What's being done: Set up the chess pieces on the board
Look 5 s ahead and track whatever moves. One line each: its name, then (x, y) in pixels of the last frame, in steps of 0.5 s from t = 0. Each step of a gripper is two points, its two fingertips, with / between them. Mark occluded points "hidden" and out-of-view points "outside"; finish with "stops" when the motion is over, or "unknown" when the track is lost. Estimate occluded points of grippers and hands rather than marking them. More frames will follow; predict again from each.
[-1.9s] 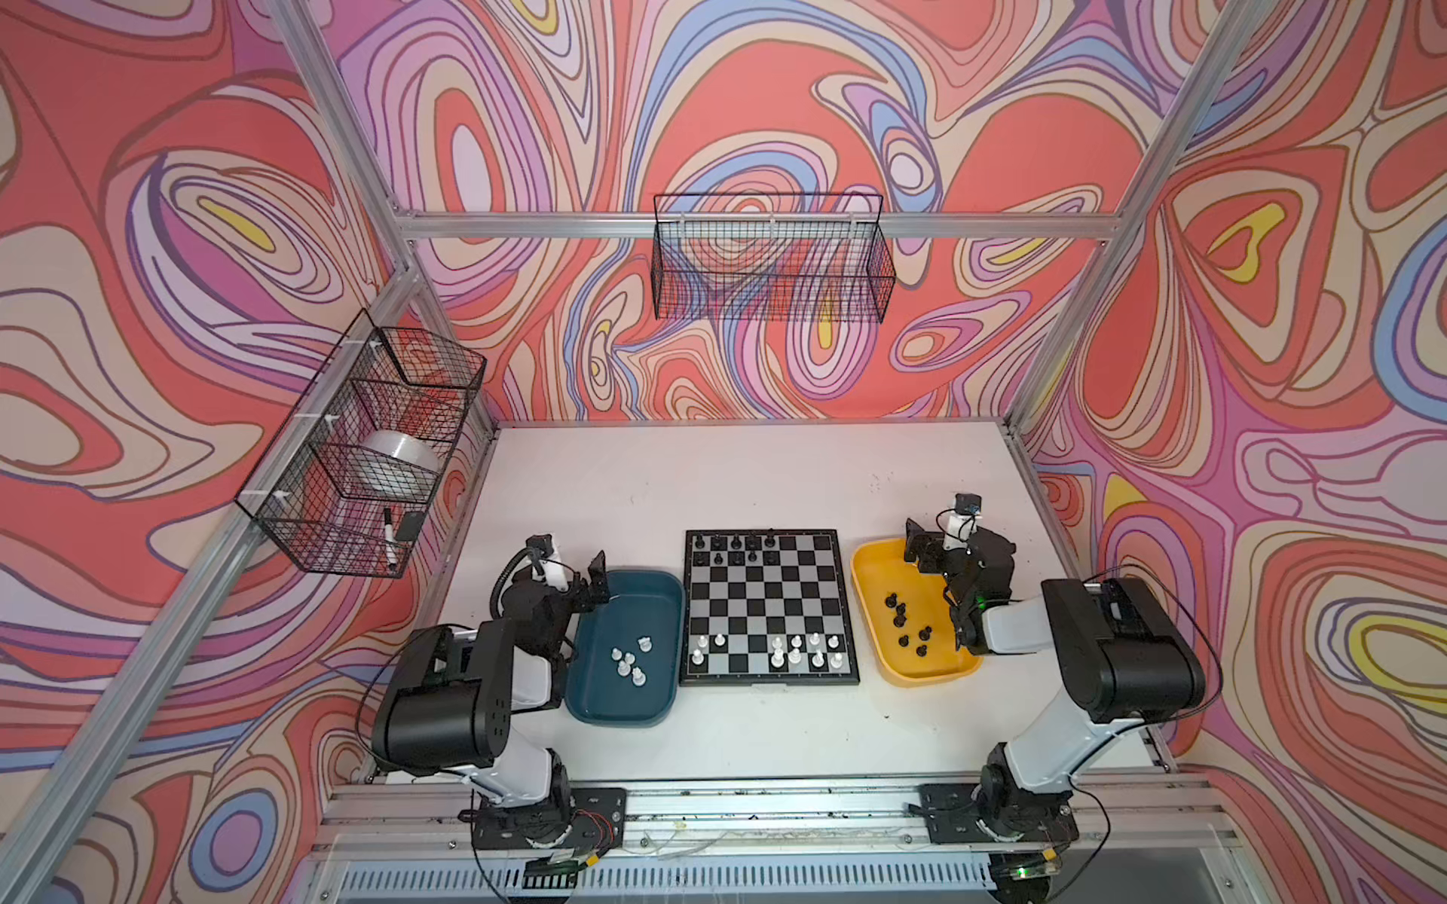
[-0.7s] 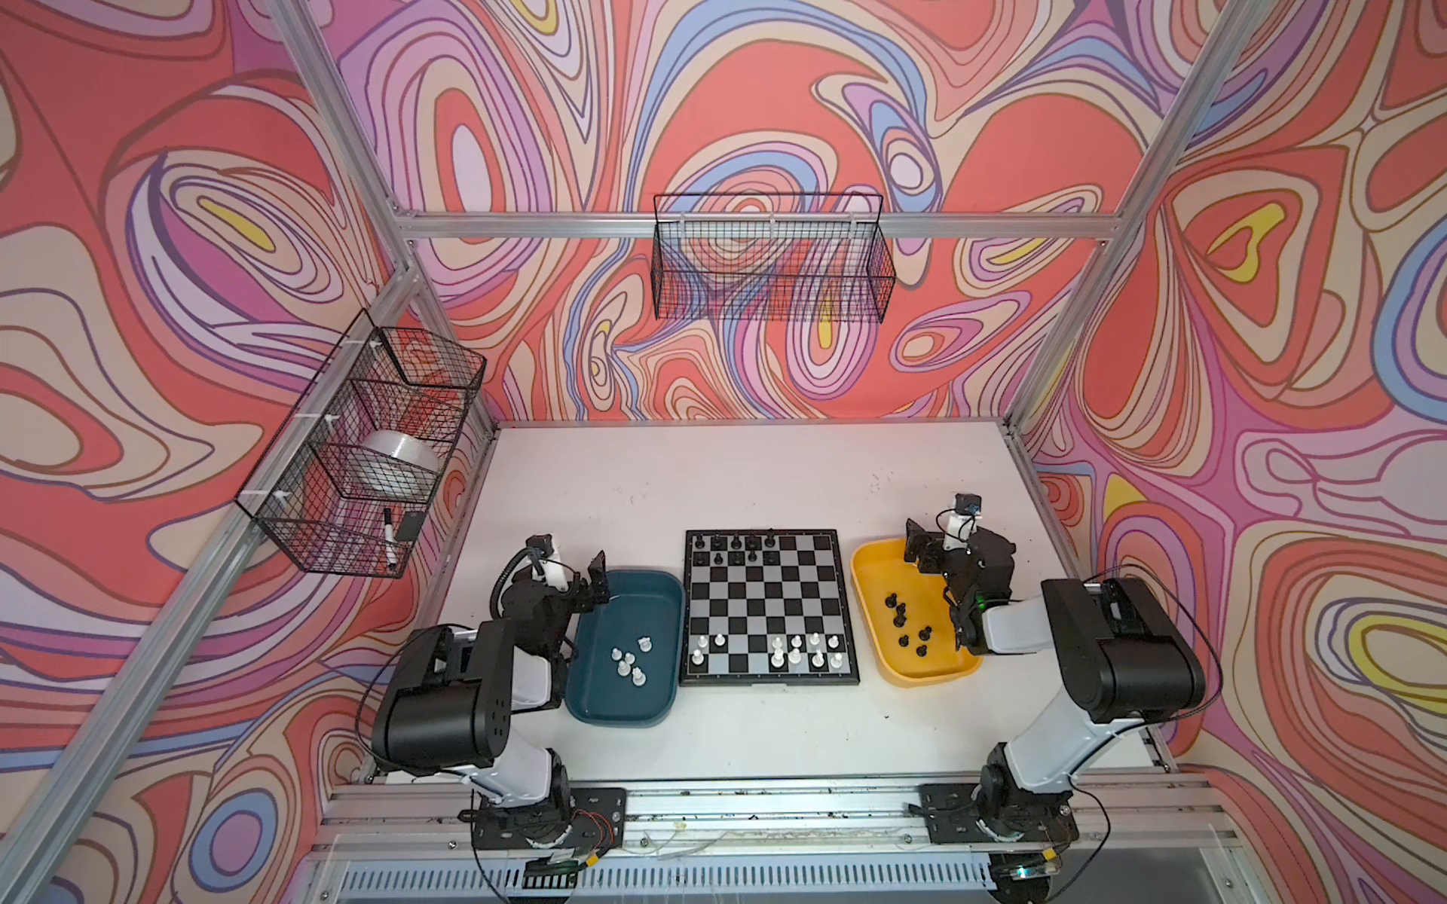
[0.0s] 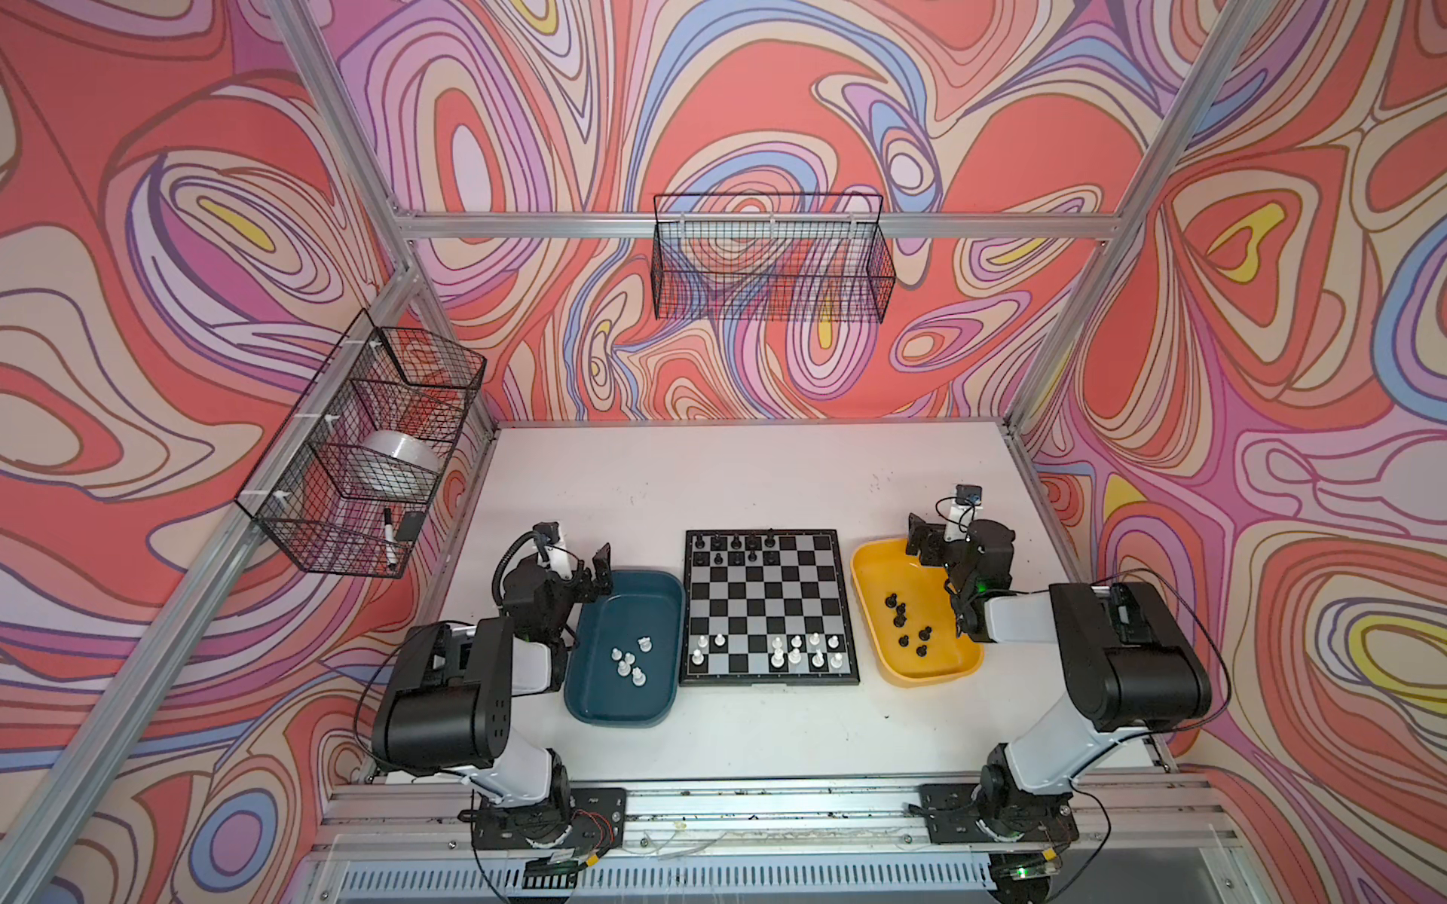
robot's left gripper: (556, 547)/(608, 547) (550, 532)/(604, 532) (549, 501)/(605, 512) (546, 496)/(602, 513) (551, 476)/(606, 490) (566, 475)/(617, 489) (573, 475)/(621, 489) stops
robot's right gripper: (909, 517)/(959, 519) (927, 487)/(979, 496) (929, 489)/(981, 505) (931, 555)/(971, 570) (930, 594)/(965, 607) (926, 619)/(956, 629) (920, 623)/(948, 632) (920, 628)/(943, 636) stops

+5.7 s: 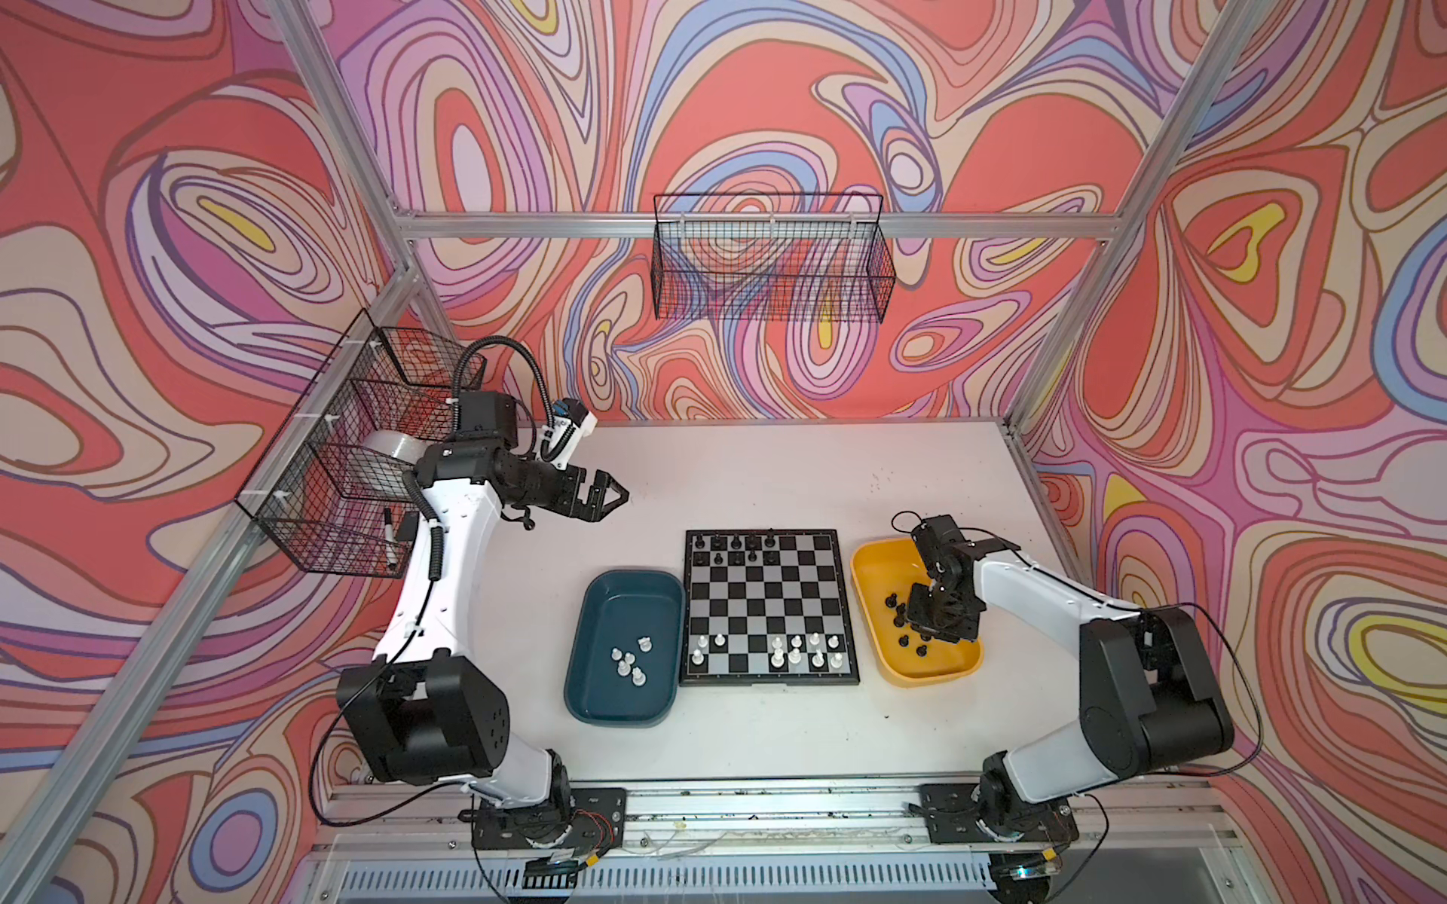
black chess piece: (925, 633) (926, 630) (927, 616) (913, 578) (871, 542) (827, 530) stops
robot's right gripper: (924, 632)/(932, 635) (929, 633)/(933, 634) (929, 618)/(933, 619) (920, 574)/(924, 575) (862, 522)/(865, 523) (827, 529)/(830, 529) (821, 535)/(825, 535) (820, 539)/(825, 540) (817, 537)/(827, 538) (819, 535)/(833, 535) (840, 524)/(853, 525)

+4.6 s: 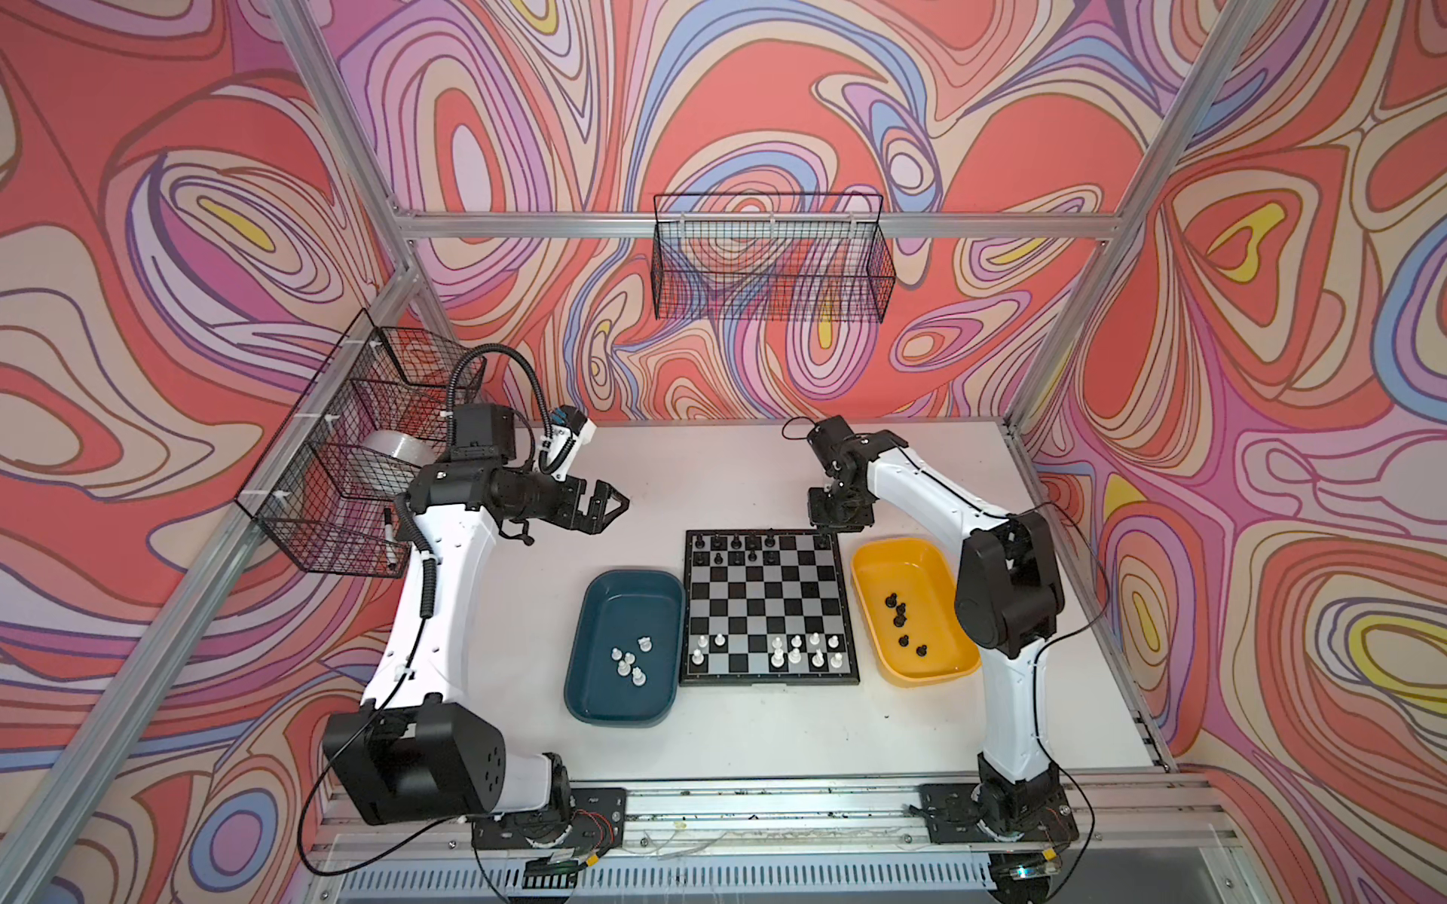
robot's left gripper: (578, 488)/(626, 504) (576, 489)/(625, 507) (599, 497)/(645, 522) (601, 505)/(646, 530) (602, 512)/(647, 537) stops
robot's right gripper: (820, 530)/(835, 530) (852, 536)/(866, 537) (900, 586)/(912, 589) (895, 586)/(905, 588) (898, 604)/(910, 606) (898, 615)/(911, 618) stops

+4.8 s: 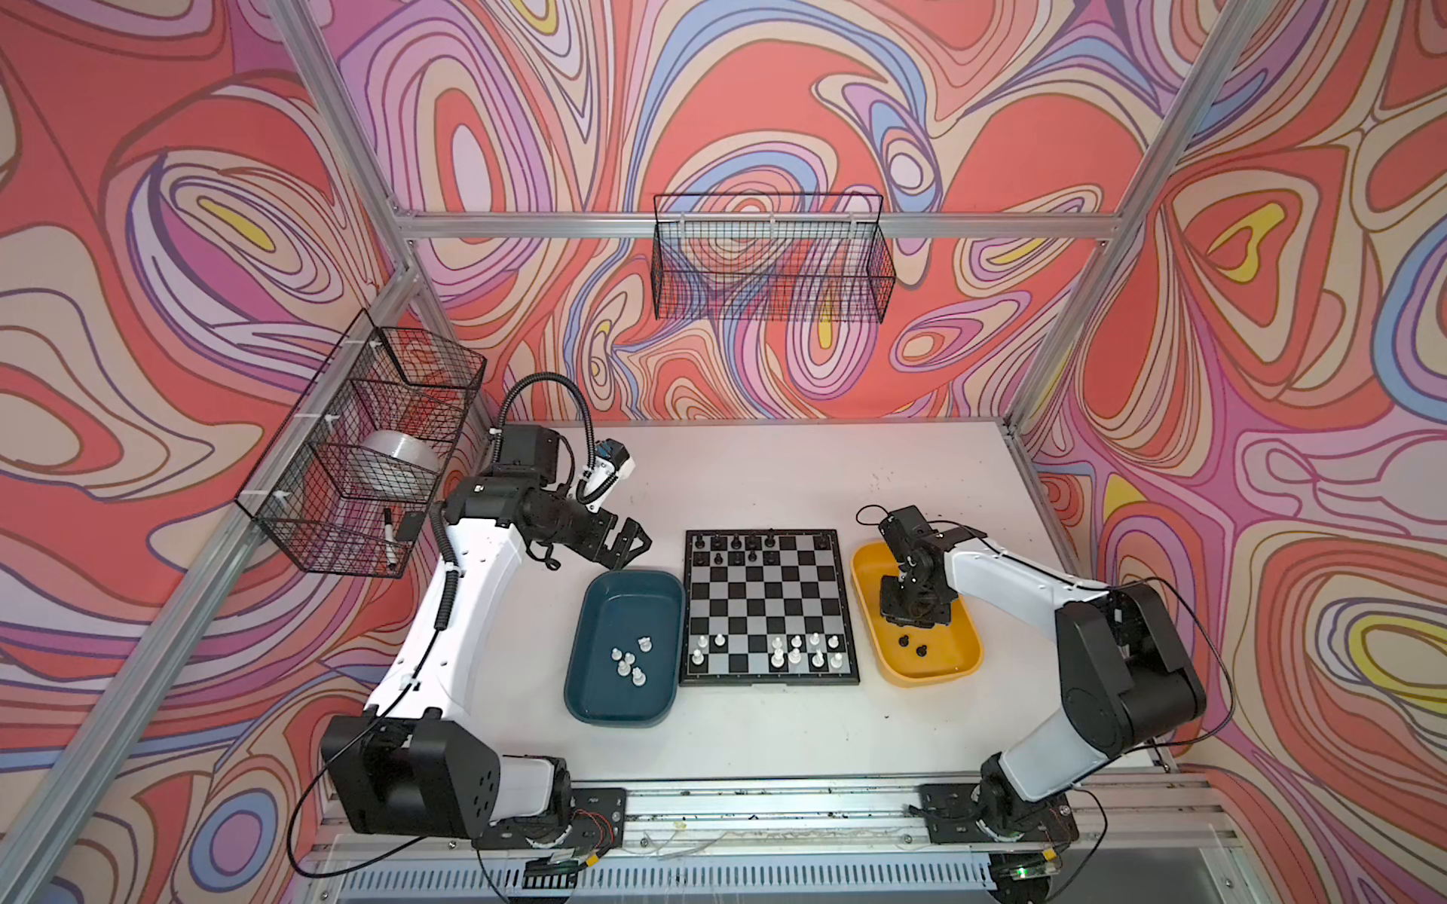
black chess piece: (900, 619) (900, 619) (900, 619) (900, 619) (900, 619) (899, 609) (887, 569) (839, 539) (815, 535) stops
robot's right gripper: (898, 620)/(906, 621) (899, 620)/(907, 621) (898, 619)/(907, 620) (899, 618)/(905, 619) (901, 618)/(903, 618) (905, 615)/(907, 616) (895, 569)/(897, 569) (838, 532)/(840, 532) (814, 530)/(816, 530) stops

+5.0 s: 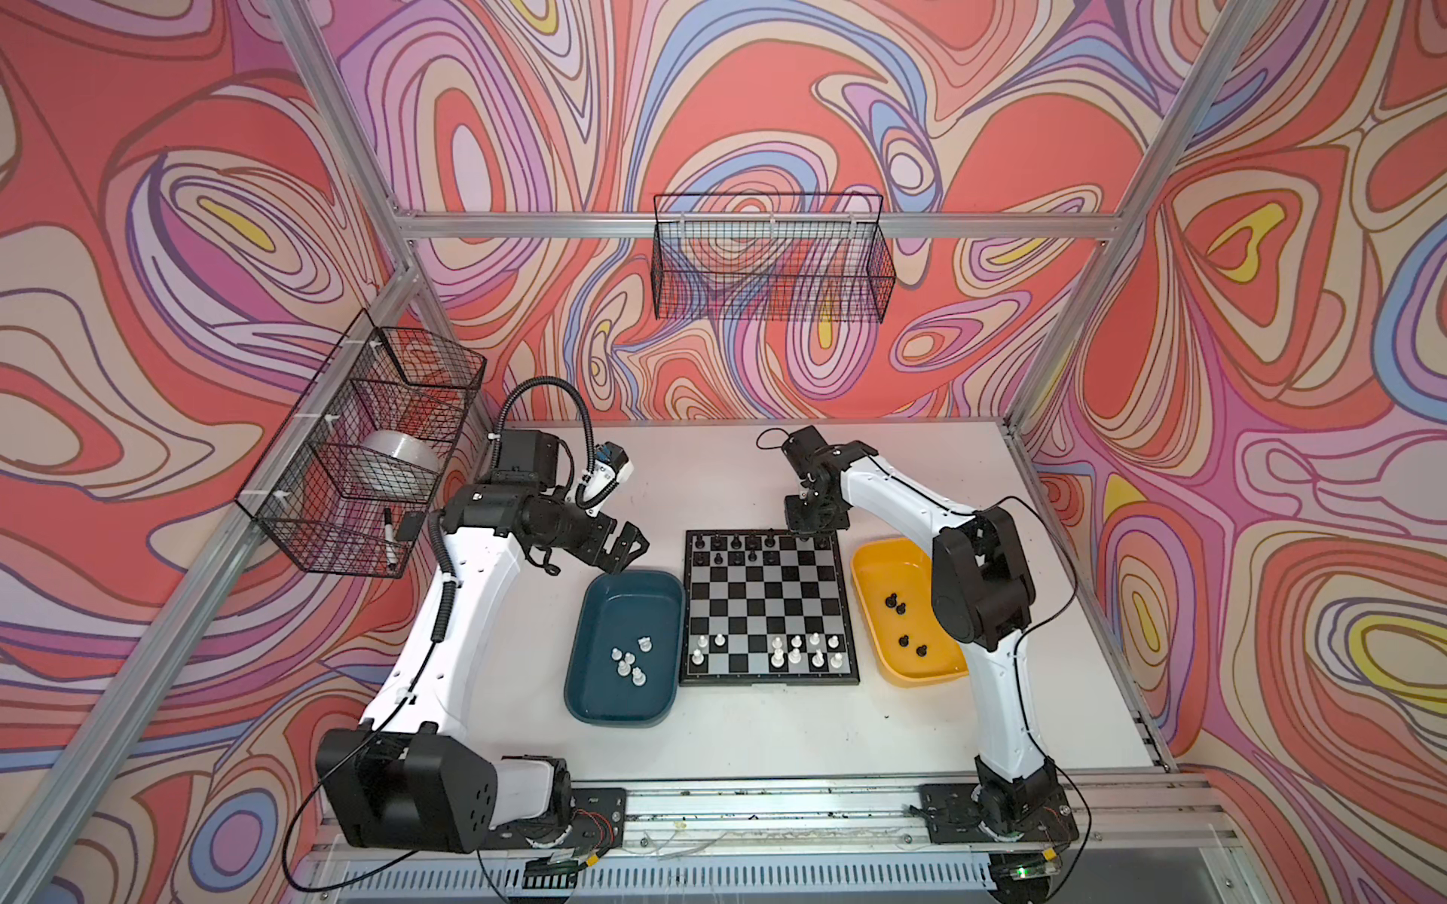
robot's right gripper: (804, 533)/(806, 533) (804, 534)/(806, 534) (804, 537)/(807, 537) (801, 540)/(811, 539) (799, 533)/(811, 531) (810, 509)/(822, 508) (887, 554)/(898, 556) (896, 579)/(906, 581) (890, 586)/(900, 588) stops

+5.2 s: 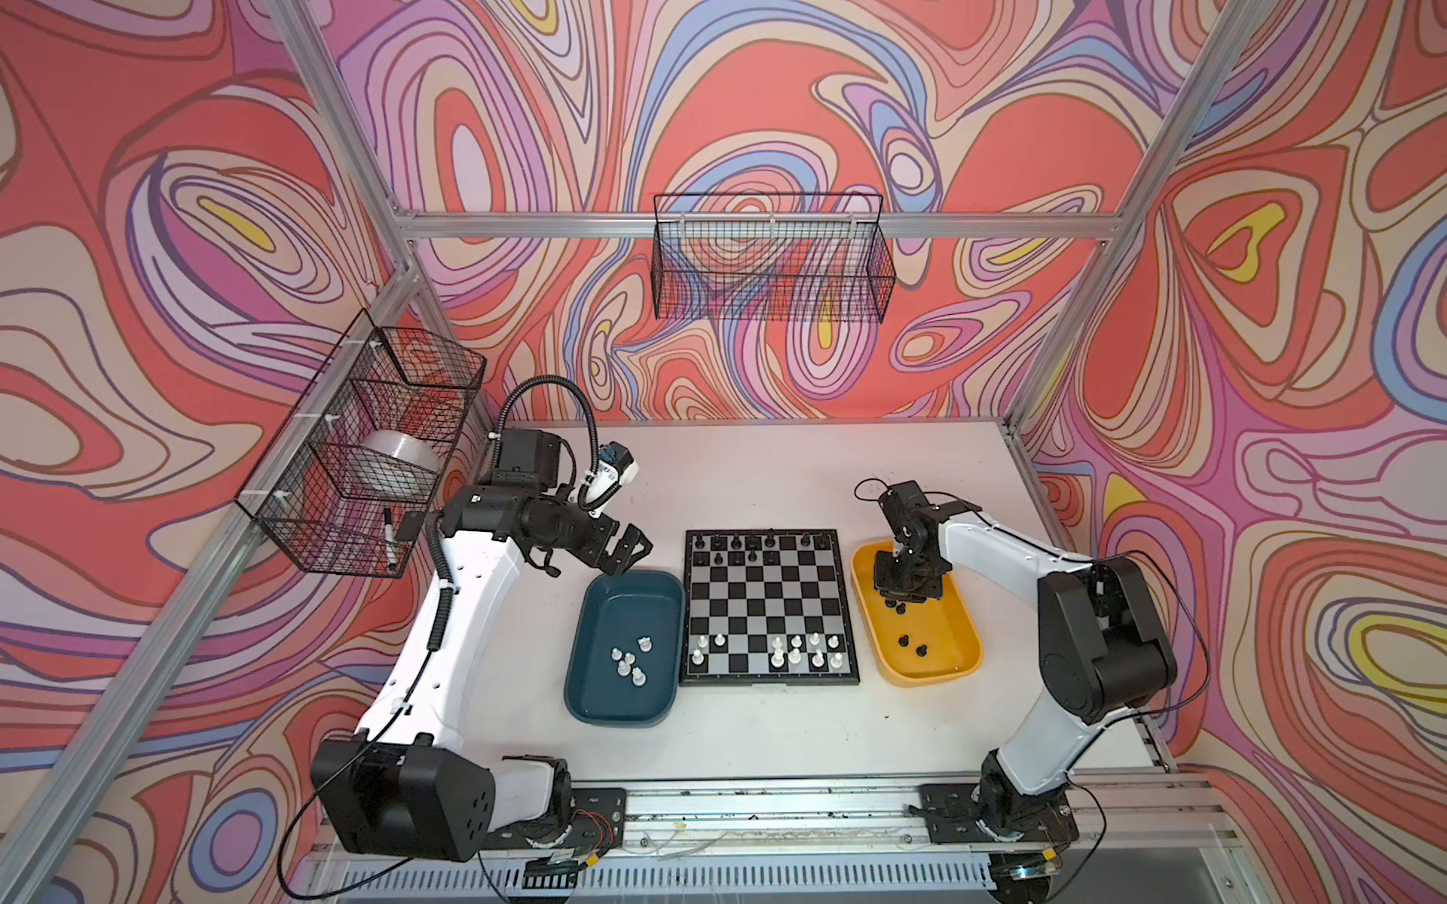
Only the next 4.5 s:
black chess piece: (891, 599) (891, 599) (891, 599) (891, 596) (889, 589) (873, 570) (837, 544) (804, 534) (792, 537) (789, 538)
robot's right gripper: (888, 596)/(897, 598) (890, 597)/(895, 598) (890, 596)/(896, 597) (891, 596)/(896, 597) (890, 588)/(894, 588) (876, 565)/(880, 565) (838, 539)/(842, 538) (805, 528)/(808, 527) (793, 533)/(796, 533) (788, 537)/(792, 536)

